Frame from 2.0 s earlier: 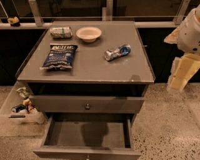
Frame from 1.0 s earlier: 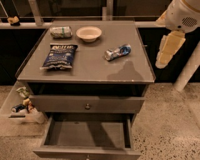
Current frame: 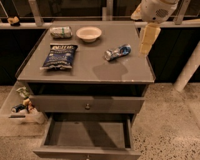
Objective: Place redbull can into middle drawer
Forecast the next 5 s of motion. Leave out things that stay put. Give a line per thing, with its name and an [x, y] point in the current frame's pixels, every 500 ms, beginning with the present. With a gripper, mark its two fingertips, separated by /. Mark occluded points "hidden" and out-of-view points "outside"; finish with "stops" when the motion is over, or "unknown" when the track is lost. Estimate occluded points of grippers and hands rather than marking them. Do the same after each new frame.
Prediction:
blue and silver Red Bull can: [117, 52] [117, 52] [117, 52] [117, 52] [117, 52] [117, 52] [117, 53] [117, 54] [117, 54] [116, 49] [115, 33]
robot gripper with yellow fingers: [142, 56]/[131, 18] [143, 57]/[131, 23] [132, 57]/[122, 27] [123, 59]/[114, 31] [123, 65]/[115, 40] [121, 64]/[114, 42] [120, 64]/[113, 47] [119, 63]/[114, 48] [119, 62]/[115, 49] [118, 57]/[114, 44] [115, 40]/[113, 28]

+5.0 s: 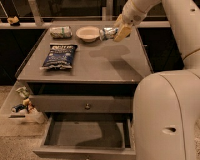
blue and silver Red Bull can: [115, 33] [122, 25] [125, 23] [125, 24] [126, 26] [122, 36] [114, 62] [110, 77] [103, 83] [98, 104] [94, 109]
robot gripper with yellow fingers: [115, 40]/[113, 28] [121, 34]/[120, 20] [123, 33]/[123, 18] [122, 36]/[124, 18] [122, 38]/[124, 19] [117, 49]/[120, 27] [110, 74]/[112, 52] [107, 88]/[108, 68] [102, 94]/[102, 74] [96, 114]/[98, 96] [91, 118]/[94, 100]

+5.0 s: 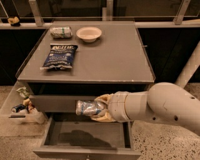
blue and silver Red Bull can: [94, 109] [92, 118] [90, 137] [92, 141] [92, 141] [97, 132] [102, 127] [100, 127] [99, 127] [98, 128] [97, 128]
robot gripper with yellow fingers: [91, 118]/[94, 100] [90, 127]/[93, 110] [88, 145]/[91, 129] [89, 148]/[93, 134] [89, 148]/[93, 135] [94, 141]/[99, 128] [98, 133]/[104, 122] [97, 133]/[102, 123] [96, 133]/[101, 123] [95, 134]/[101, 124] [95, 134]/[100, 125]

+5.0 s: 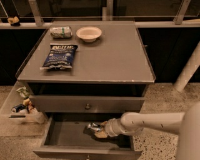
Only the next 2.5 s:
robot gripper with yellow fingers: [95, 134]/[100, 125] [95, 135]/[101, 125] [95, 136]/[101, 126] [97, 137]/[103, 127] [97, 137]/[103, 127] [97, 139]/[105, 126]

